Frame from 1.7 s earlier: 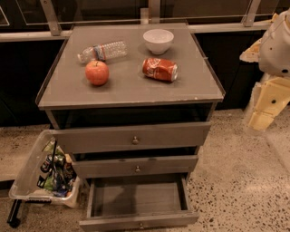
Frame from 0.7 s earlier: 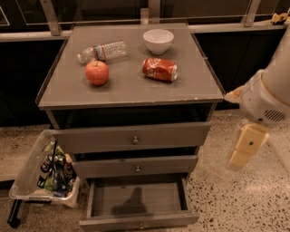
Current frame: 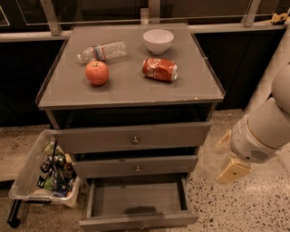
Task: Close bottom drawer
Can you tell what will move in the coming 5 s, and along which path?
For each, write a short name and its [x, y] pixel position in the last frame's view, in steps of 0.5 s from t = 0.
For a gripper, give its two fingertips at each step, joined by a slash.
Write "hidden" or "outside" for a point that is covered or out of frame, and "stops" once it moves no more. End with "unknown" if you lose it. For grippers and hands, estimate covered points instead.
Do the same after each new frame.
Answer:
gripper with yellow fingers: [215, 150]/[217, 181] [214, 160]/[215, 170] [206, 166]/[207, 169] [197, 170]/[198, 174] [197, 174]/[197, 178] [197, 178]/[198, 181] [196, 180]/[196, 183] [191, 183]/[192, 186] [185, 187]/[185, 190] [180, 192]/[181, 195] [179, 194]/[179, 197]

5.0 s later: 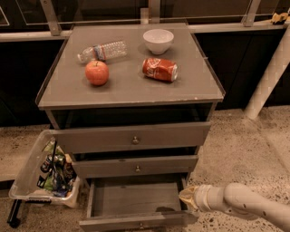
gray wooden drawer: [139, 203] [139, 203] [139, 203] [139, 203] [139, 203] [139, 203] [139, 203] [139, 203] [139, 201] [139, 197] [138, 190]
gripper with yellow fingers: [179, 194]/[179, 197] [175, 199]/[175, 202] [170, 207]/[171, 210] [166, 215]/[167, 218] [165, 222]/[166, 225] [165, 226]/[166, 229] [165, 227]/[166, 229] [165, 226]/[165, 229] [165, 222]/[165, 230] [164, 216]/[162, 230] [160, 206]/[157, 225]

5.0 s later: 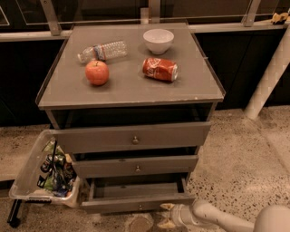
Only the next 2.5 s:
gray wooden drawer: [138, 190] [138, 187] [138, 183] [138, 180] stops
gripper with yellow fingers: [160, 206]/[157, 225] [162, 199]/[160, 213] [164, 193]/[163, 200] [165, 189]/[165, 192] [164, 189]/[164, 192] [165, 187]/[163, 198]

